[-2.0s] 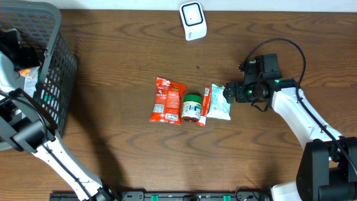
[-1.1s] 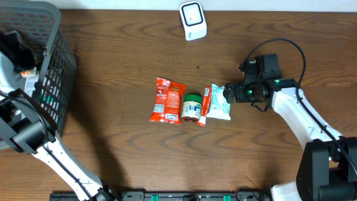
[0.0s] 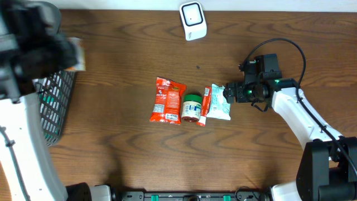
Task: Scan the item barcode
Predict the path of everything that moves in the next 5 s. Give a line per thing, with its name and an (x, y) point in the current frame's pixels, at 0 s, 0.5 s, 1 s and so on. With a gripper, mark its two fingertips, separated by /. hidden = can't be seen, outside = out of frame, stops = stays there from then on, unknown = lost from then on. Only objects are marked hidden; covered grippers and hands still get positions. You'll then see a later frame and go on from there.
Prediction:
small orange box: (74, 54) (133, 65) (169, 62) (192, 61) (176, 120) (156, 172) (155, 174) (155, 174) (155, 174) (155, 174) hidden
robot's left gripper: (78, 47)/(84, 46) (136, 56)/(141, 56) (170, 53)/(175, 54) (196, 51)/(199, 53) (200, 53)/(204, 54) (166, 56)/(176, 57) (104, 56)/(123, 53) (74, 65)/(103, 57) stops
robot's right gripper: (224, 93)/(248, 92) (219, 90)/(241, 91) (224, 74)/(225, 71) (214, 81)/(209, 64) (217, 88)/(212, 65) (210, 89)/(207, 78) (166, 138)/(181, 125) (156, 168)/(170, 149) (159, 160)/(165, 154) (154, 172)/(160, 162) (150, 181)/(156, 166)

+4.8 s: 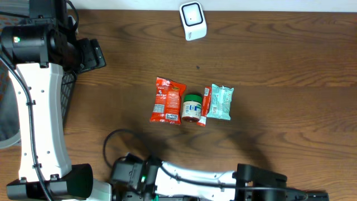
small orange box: hidden hidden hidden hidden hidden hidden hidden hidden hidden (255, 88) (248, 98)
robot's right gripper: (149, 180)/(155, 166) (149, 179)/(155, 163) (156, 175)/(163, 160) (169, 144)/(175, 130) (164, 144)/(169, 133) (163, 162)/(166, 154) (165, 162)/(169, 151) (168, 154)/(168, 154) (198, 112)/(198, 112) (255, 90)/(255, 90) (247, 100)/(248, 100)

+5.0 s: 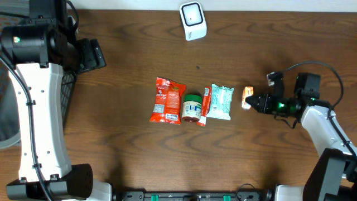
small orange box: (248, 98) (241, 100) (237, 103) stops
robot's left gripper: (72, 65)/(102, 57) (72, 65)/(102, 57) (72, 65)/(102, 57) (72, 65)/(102, 57) (72, 65)/(102, 57) (72, 65)/(102, 57) (53, 44)/(88, 33) outside outside/(25, 66) (19, 91)/(44, 78) (31, 95)/(55, 84)
robot's right gripper: (247, 100)/(248, 100) (240, 104)/(241, 104) (235, 102)/(241, 106) (237, 102)/(245, 108) (249, 85)/(263, 91) (261, 87)/(285, 93) stops

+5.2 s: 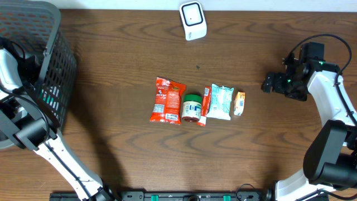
large green and white pouch: (38, 98) (38, 98) (38, 98) (38, 98) (37, 97) (33, 93) (24, 84) (14, 75) (35, 70) (100, 78) (129, 103)
robot's left gripper: (32, 96)/(55, 85) (34, 96)/(46, 91) (25, 92)/(48, 84) (33, 93)/(58, 86) (28, 95)/(52, 89) (23, 99)/(47, 89) (31, 96)/(34, 95) outside outside (99, 73)/(101, 72) (128, 92)/(130, 91)

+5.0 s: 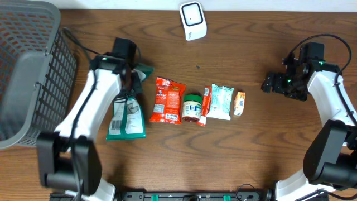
large green and white pouch: (129, 103) (128, 110) (128, 110) (128, 110) (131, 108) (138, 107) (141, 107) stops
robot's left gripper: (128, 92)/(130, 91) (124, 98)/(143, 94) (130, 94)/(131, 94) (118, 101)/(119, 101) (124, 103)/(125, 102) (137, 103)/(139, 103) (130, 98)/(136, 97) (104, 81)/(124, 75) stops

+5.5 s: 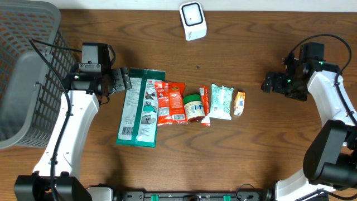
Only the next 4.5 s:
robot's right gripper: (262, 87)/(287, 93) (262, 87)/(287, 93) (262, 87)/(287, 93) (256, 86)/(279, 94) (251, 85)/(268, 92) (236, 91)/(255, 94) (233, 101)/(249, 103) (234, 105)/(243, 106) (237, 103)/(246, 104) (242, 102)/(243, 102)

